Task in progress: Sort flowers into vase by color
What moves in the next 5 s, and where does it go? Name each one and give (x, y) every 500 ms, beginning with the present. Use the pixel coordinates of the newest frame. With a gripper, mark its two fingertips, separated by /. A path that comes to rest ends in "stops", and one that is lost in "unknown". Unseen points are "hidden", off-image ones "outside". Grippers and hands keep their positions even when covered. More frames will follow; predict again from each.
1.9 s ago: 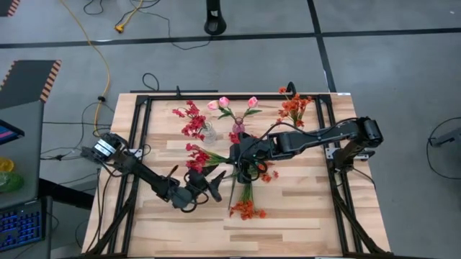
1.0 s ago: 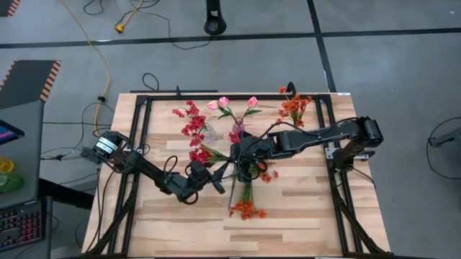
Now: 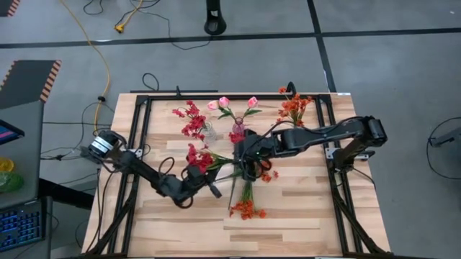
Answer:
red flower bunch: (212, 160) (194, 155) (176, 151) (174, 148) (176, 144) (179, 140) (182, 135) (184, 130) (188, 124) (192, 117) (193, 115)
robot's left gripper: (223, 160)/(223, 160) (206, 167)/(206, 167) (188, 154)/(188, 154) (199, 162)/(199, 162) (191, 143)/(191, 143) (189, 133)/(189, 133) (193, 129)/(193, 129) (193, 128)/(193, 128) (195, 124)/(195, 124) (195, 123)/(195, 123) (193, 118)/(195, 121)

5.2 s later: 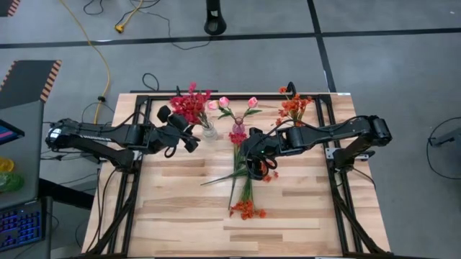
orange flower bunch: (251, 172) (251, 172) (251, 172) (251, 171) (249, 170) (249, 170) (248, 168) (250, 169) (254, 171) (258, 173) (260, 177)
robot's left gripper: (193, 117)/(196, 122) (188, 120)/(194, 130) (180, 132)/(184, 142) (189, 158)/(192, 167) (216, 169)/(218, 179) (225, 172)/(228, 182) stops
robot's right gripper: (239, 164)/(240, 153) (239, 164)/(240, 153) (240, 164)/(240, 153) (247, 170)/(247, 159) (257, 177)/(256, 166) (259, 184)/(258, 172) (255, 191)/(249, 182) (252, 192)/(244, 186) (251, 190)/(247, 187) (247, 195)/(246, 193) (250, 191)/(249, 189)

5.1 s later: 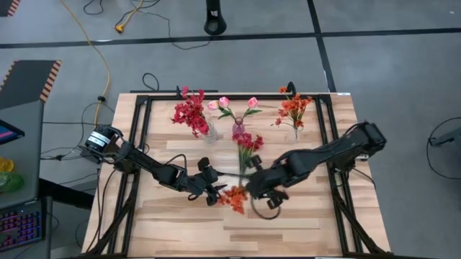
orange flower bunch: (241, 192) (269, 172) (282, 153) (295, 135) (308, 116) (309, 114) (312, 111) (319, 102) (309, 110) (304, 112) (309, 109)
robot's left gripper: (225, 175)/(227, 185) (225, 175)/(227, 185) (225, 175)/(228, 184) (225, 173)/(228, 182) (225, 172)/(228, 182) (225, 171)/(228, 181) (225, 168)/(229, 177) stops
robot's right gripper: (252, 188)/(251, 186) (269, 164)/(270, 161) (296, 140)/(297, 138) (307, 122)/(309, 121) (306, 117)/(307, 115) (300, 125)/(302, 124) (308, 113)/(310, 111) (315, 105)/(317, 104) (306, 115)/(308, 114) (286, 120)/(287, 118) (307, 116)/(308, 114)

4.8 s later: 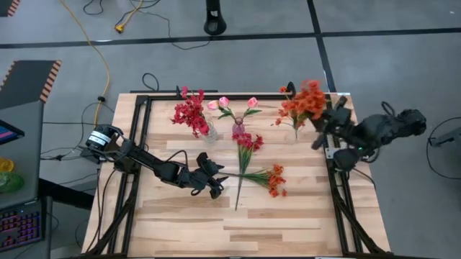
orange flower bunch: (309, 106) (310, 112) (312, 116) (315, 112) (308, 113) (306, 114) (306, 114) (306, 115) (306, 118) (305, 122) (304, 123)
robot's right gripper: (303, 111)/(304, 109) (310, 116)/(312, 114) (306, 118)/(308, 117) (308, 113)/(310, 111) (303, 114)/(305, 113) (304, 113)/(306, 111) (306, 110)/(314, 105) (306, 115)/(315, 108) (303, 122)/(312, 115) (299, 137)/(306, 129) (297, 150)/(301, 140)

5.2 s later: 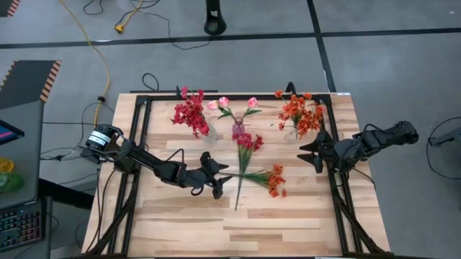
orange flower bunch: (262, 179) (262, 179) (262, 179) (262, 179) (262, 179) (262, 179) (261, 177) (260, 173) (258, 167) (254, 154) (261, 147)
robot's left gripper: (229, 167)/(233, 176) (241, 163)/(244, 173) (245, 160)/(247, 170) (261, 170)/(262, 181) (256, 174)/(257, 183) (254, 171)/(255, 181) (253, 173)/(254, 181) (256, 174)/(256, 175) (254, 171)/(254, 171) (245, 159)/(245, 160) (258, 153)/(259, 153)
robot's right gripper: (297, 156)/(300, 148) (292, 158)/(295, 150) (288, 165)/(290, 156) (285, 167)/(288, 157) (284, 168)/(287, 158) (284, 168)/(287, 159) (283, 168)/(286, 159) (282, 166)/(285, 157) (282, 165)/(285, 156) (283, 169)/(285, 159) (271, 165)/(273, 154)

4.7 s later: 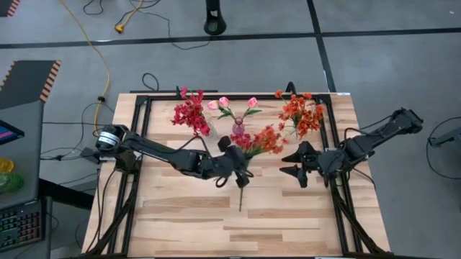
orange flower bunch: (254, 147) (266, 147) (266, 147) (267, 147) (272, 148) (282, 150) (293, 150) (304, 145) (310, 135) (316, 125) (316, 133)
robot's left gripper: (252, 155)/(252, 156) (260, 153)/(260, 154) (261, 153)/(261, 154) (261, 153)/(261, 154) (263, 156)/(263, 158) (259, 154)/(261, 163) (254, 156)/(256, 164) stops
robot's right gripper: (280, 169)/(282, 160) (267, 163)/(269, 151) (259, 158)/(263, 147) (259, 153)/(262, 144) (260, 150)/(261, 148) (266, 153)/(267, 150) (287, 150)/(288, 147) (303, 139)/(304, 136) (303, 133)/(305, 130) (307, 122)/(310, 120) (307, 127)/(309, 124)

